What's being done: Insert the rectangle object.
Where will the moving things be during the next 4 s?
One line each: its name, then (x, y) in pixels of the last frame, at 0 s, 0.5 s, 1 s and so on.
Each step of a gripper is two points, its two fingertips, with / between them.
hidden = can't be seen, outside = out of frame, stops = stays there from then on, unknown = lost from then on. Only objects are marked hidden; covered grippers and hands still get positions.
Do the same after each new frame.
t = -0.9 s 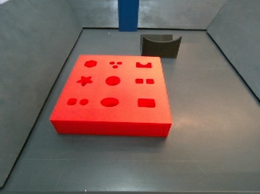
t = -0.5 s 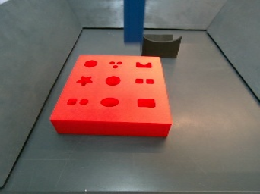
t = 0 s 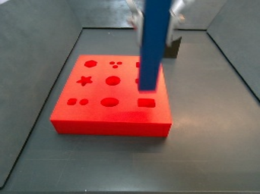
blue rectangular peg: (154, 42) (156, 52) (156, 62) (153, 69) (151, 75) (153, 82) (153, 83) (150, 83) (146, 83)
red block with shaped holes: (113, 94) (113, 94) (113, 94) (112, 94) (111, 94) (111, 94) (112, 94) (110, 94) (107, 94)
gripper: (166, 42)/(141, 43) (170, 48)/(147, 49) (165, 61)/(143, 61) (163, 67)/(141, 67) (161, 75)/(140, 75) (159, 84)/(141, 84) (163, 85)/(144, 85) (157, 86)/(138, 85) (155, 86)/(136, 86)

